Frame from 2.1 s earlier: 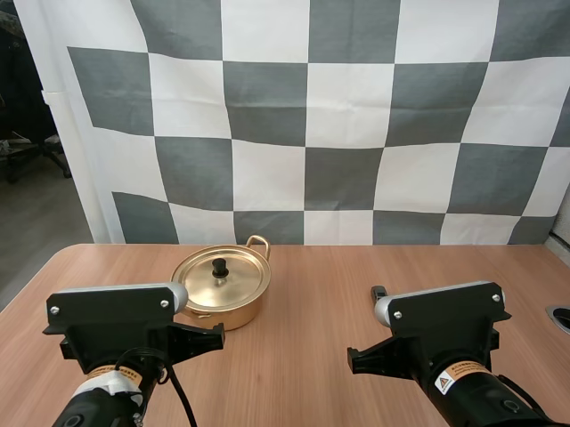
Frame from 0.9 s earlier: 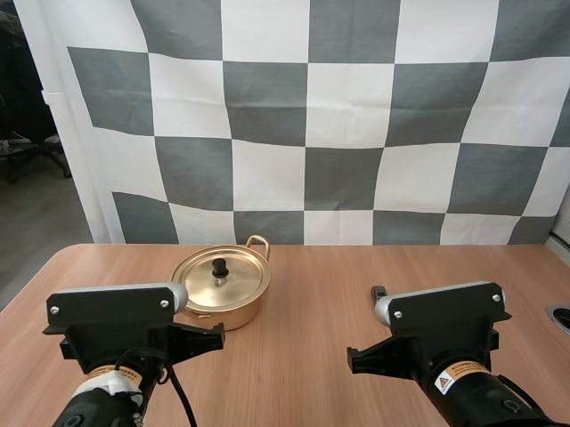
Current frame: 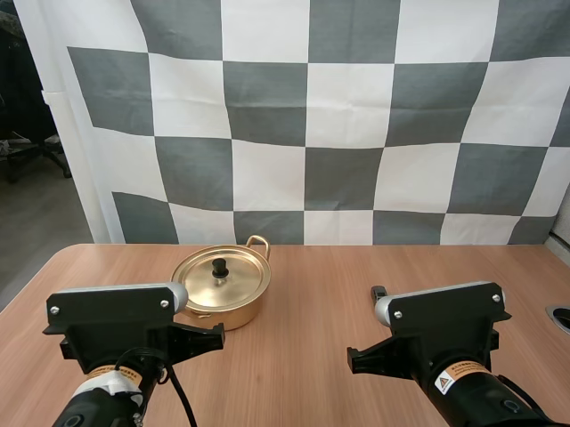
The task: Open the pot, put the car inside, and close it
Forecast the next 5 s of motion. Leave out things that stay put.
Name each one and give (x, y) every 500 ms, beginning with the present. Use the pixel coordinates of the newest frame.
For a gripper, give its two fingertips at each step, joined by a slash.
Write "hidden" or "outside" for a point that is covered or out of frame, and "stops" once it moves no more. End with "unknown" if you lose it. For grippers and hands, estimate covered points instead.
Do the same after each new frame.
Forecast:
robot's left gripper: (171, 303)/(171, 303) (171, 303)/(171, 303) (171, 303)/(171, 303) (171, 303)/(171, 303) (164, 272)/(164, 272) (130, 176)/(130, 176) (155, 167)/(155, 167) (179, 167)/(184, 168) (194, 217)/(233, 229) (218, 260)/(250, 273) (214, 261)/(247, 274)
robot's right gripper: (394, 318)/(394, 318) (394, 318)/(394, 318) (394, 318)/(394, 318) (394, 318)/(394, 318) (395, 281)/(395, 281) (415, 200)/(415, 200) (402, 200)/(402, 200) (394, 194)/(401, 192) (358, 245)/(399, 233) (356, 249)/(396, 238) (355, 249)/(395, 237)

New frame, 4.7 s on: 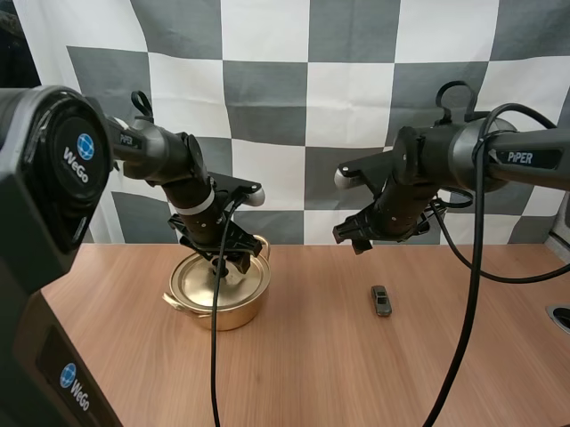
gold pot lid with black knob: (220, 278) (219, 276) (218, 273) (216, 270) (208, 192) (204, 166) (190, 121) (172, 67) (155, 13) hidden hidden
dark gray toy car: (381, 301) (381, 301) (381, 301) (381, 301) (381, 301) (381, 301) (373, 288) (364, 273) (354, 257) (276, 240) (223, 251)
robot's left gripper: (217, 258)/(250, 271) (214, 262)/(247, 275) (216, 266)/(231, 272) (216, 256)/(229, 261) (207, 177)/(223, 184) (203, 149)/(219, 156) (203, 150)/(219, 157) (202, 146)/(218, 153) (164, 15)/(188, 26) outside outside
robot's right gripper: (355, 249)/(396, 238) (355, 249)/(395, 237) (355, 249)/(395, 237) (355, 250)/(395, 239) (363, 282)/(401, 275) (364, 290)/(402, 287) (362, 300)/(400, 297) (371, 299)/(389, 298) (351, 263)/(369, 259) (253, 215)/(271, 206) (197, 256)/(214, 245)

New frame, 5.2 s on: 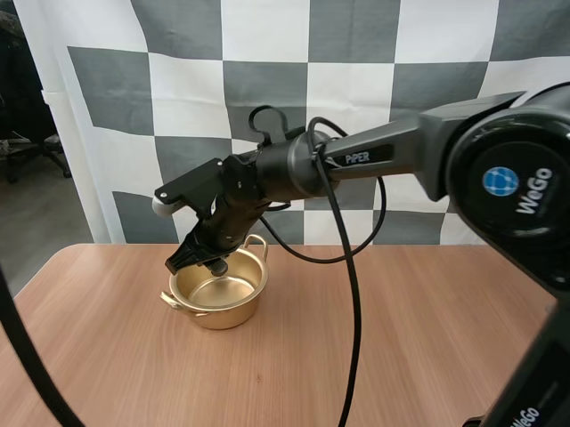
dark gray toy car: (214, 263) (219, 284) (227, 284) (230, 288) (222, 293) stops
robot's left gripper: outside outside outside outside outside outside outside outside outside (217, 156)/(231, 163) (219, 249)/(232, 256)
robot's right gripper: (195, 265)/(211, 253) (201, 285)/(215, 273) (216, 290)/(230, 279) (221, 289)/(235, 278) (213, 294)/(227, 283) (212, 295)/(227, 282) (205, 280)/(232, 258) (236, 194)/(269, 177) (366, 103)/(366, 103) (387, 92)/(387, 92) (387, 91)/(387, 91)

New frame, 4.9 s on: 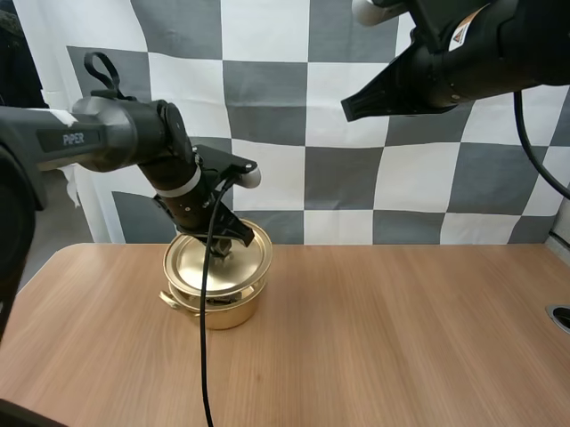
gold pot lid with black knob: (218, 258) (219, 267) (219, 272) (217, 274) stops
robot's left gripper: (218, 244)/(231, 250) (220, 253)/(232, 260) (220, 259)/(232, 265) (218, 260)/(230, 267) (219, 261)/(231, 267) (219, 261)/(231, 268) (213, 250)/(235, 262) (197, 125)/(221, 138) (170, 39)/(170, 39) (113, 50)/(113, 50) (138, 194)/(138, 194)
robot's right gripper: (387, 91)/(387, 91) (387, 92)/(387, 92) (387, 93)/(387, 93) (387, 94)/(387, 94) (387, 94)/(387, 94) (388, 94)/(388, 94) (388, 96)/(388, 96) (403, 82)/(403, 82) outside (467, 68)/(467, 68) (427, 202)/(427, 202)

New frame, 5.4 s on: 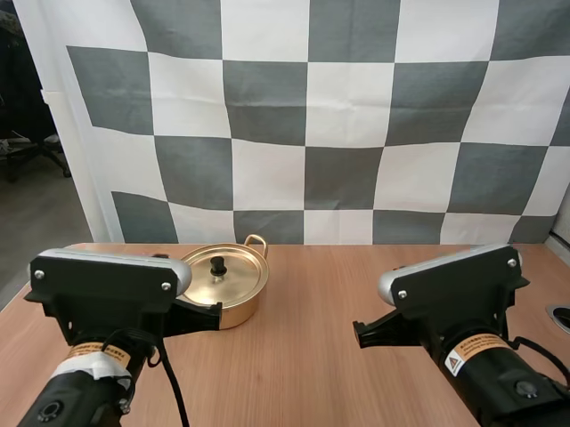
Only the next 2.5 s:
robot's left gripper: (166, 266)/(166, 266) (174, 304)/(174, 304) stops
robot's right gripper: (401, 278)/(401, 278) (398, 318)/(398, 318) stops

